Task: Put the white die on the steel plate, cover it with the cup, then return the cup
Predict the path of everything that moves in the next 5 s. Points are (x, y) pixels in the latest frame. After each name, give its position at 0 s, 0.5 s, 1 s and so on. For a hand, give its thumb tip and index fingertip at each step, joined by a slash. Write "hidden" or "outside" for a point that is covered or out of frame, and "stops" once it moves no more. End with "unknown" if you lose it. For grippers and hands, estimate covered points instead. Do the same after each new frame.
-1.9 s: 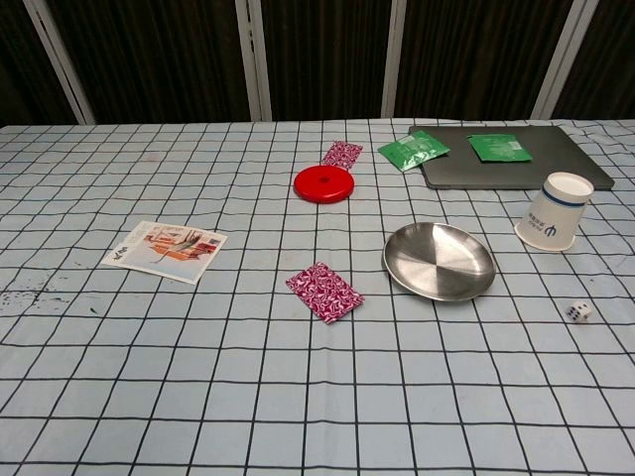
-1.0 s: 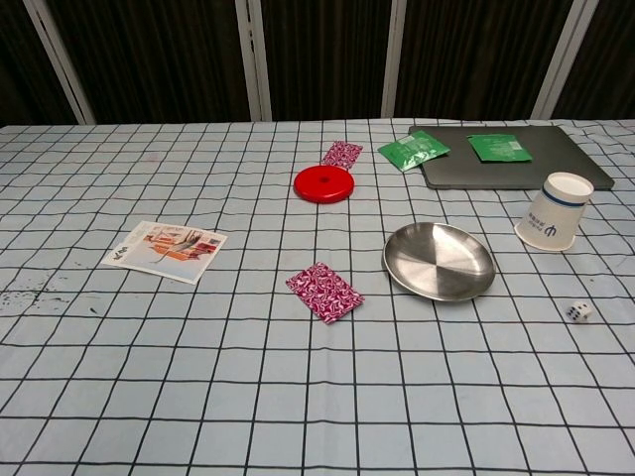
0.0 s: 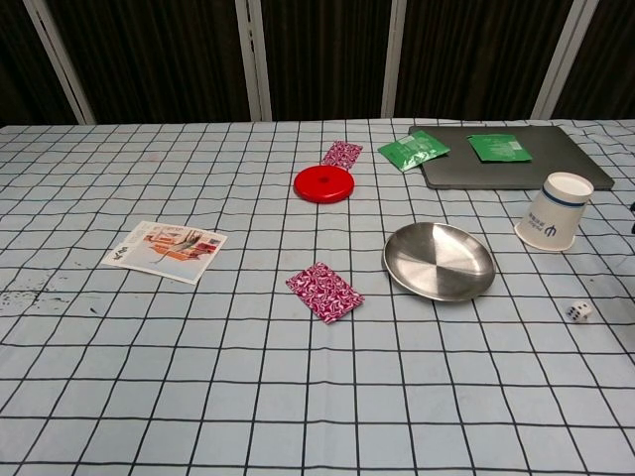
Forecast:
white die: (579, 312) (579, 312) (579, 312) (579, 312) (579, 312) (579, 312) (579, 312) (578, 312) (574, 308) (567, 288) (512, 264)
robot hand with orange thumb: (633, 288)/(633, 231) (633, 305)/(597, 248) (620, 318)/(571, 264) (607, 325)/(567, 282) (595, 326)/(563, 292) (587, 323)/(563, 297) (588, 322)/(569, 299) (588, 320)/(573, 299) (584, 315)/(572, 296) (578, 294)/(563, 276) (522, 270)/(508, 252)

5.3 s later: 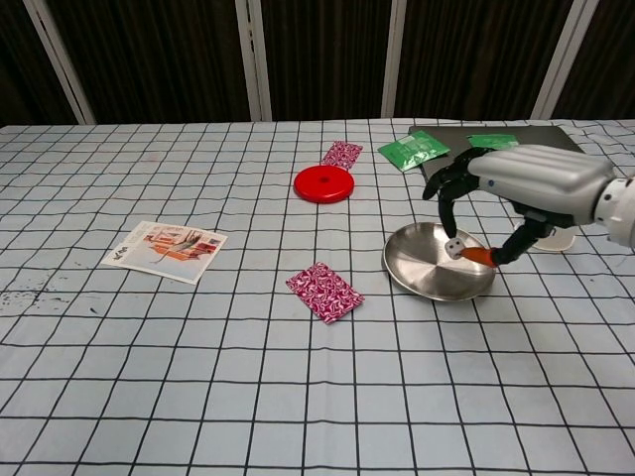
white die: (454, 248) (431, 258) (441, 258) (453, 257) stops
robot hand with orange thumb: (463, 253)/(451, 236) (440, 263)/(428, 248) (450, 265)/(434, 249) (465, 265)/(439, 240) (484, 248)/(440, 189) (532, 193)/(496, 132) (558, 211)/(525, 162) (574, 214)/(553, 176) (584, 213)/(564, 179) (585, 212)/(570, 179) (579, 208)/(566, 176)

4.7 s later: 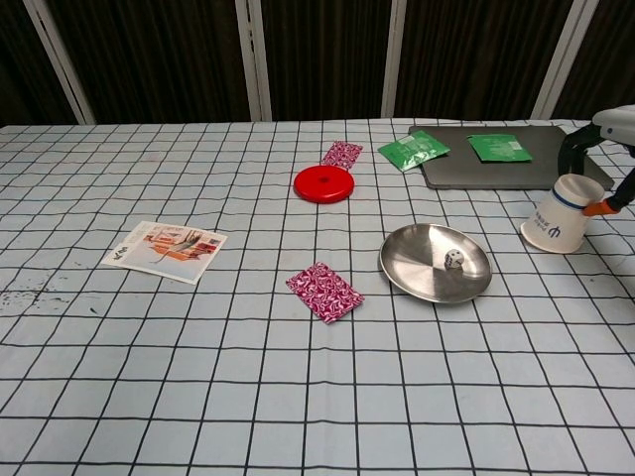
white paper cup: (563, 214) (545, 211) (502, 209) (478, 218) (460, 229) (447, 237) (446, 241) (435, 238) (418, 226) (438, 229) (436, 248)
robot hand with orange thumb: (584, 211)/(573, 178) (568, 206)/(554, 174) (527, 203)/(511, 168) (501, 213)/(488, 178) (483, 224)/(471, 188) (470, 233)/(459, 197) (466, 236)/(456, 201) (449, 236)/(440, 199) (432, 224)/(427, 188) (452, 228)/(446, 191) (453, 246)/(443, 207)

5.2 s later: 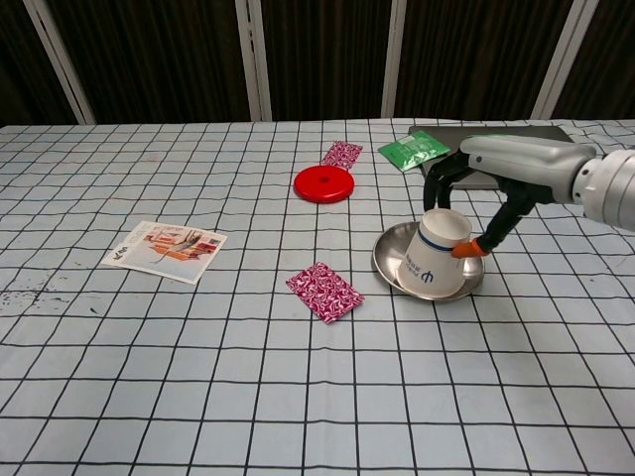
steel plate: (429, 261) (423, 271) (430, 266) (444, 257) (441, 274) (423, 286) (419, 284) (418, 278) (419, 280) (420, 289) (417, 296)
white paper cup: (436, 255) (410, 252) (422, 241) (450, 234) (439, 263) (401, 257) (401, 248) (417, 239) (427, 255) (423, 278) (400, 271)
robot hand with orange thumb: (453, 252)/(443, 212) (427, 249)/(418, 211) (438, 238)/(431, 202) (465, 232)/(460, 196) (456, 266)/(445, 224) (417, 258)/(408, 217) (417, 250)/(411, 210) (434, 242)/(428, 202) (447, 261)/(436, 217) (445, 285)/(428, 238) (420, 278)/(406, 230)

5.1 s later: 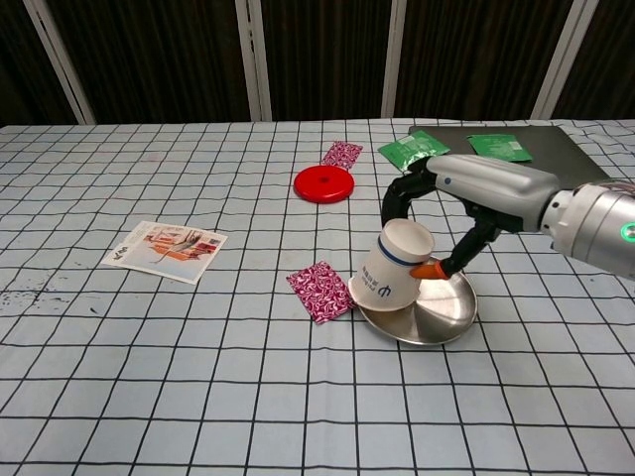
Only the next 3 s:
white paper cup: (392, 266) (455, 208) (534, 185) (560, 203) (557, 213) stops
robot hand with orange thumb: (412, 273)/(399, 225) (474, 215)/(464, 169) (550, 192)/(542, 150) (574, 207)/(570, 169) (576, 222)/(557, 170) (613, 202)/(582, 142) outside

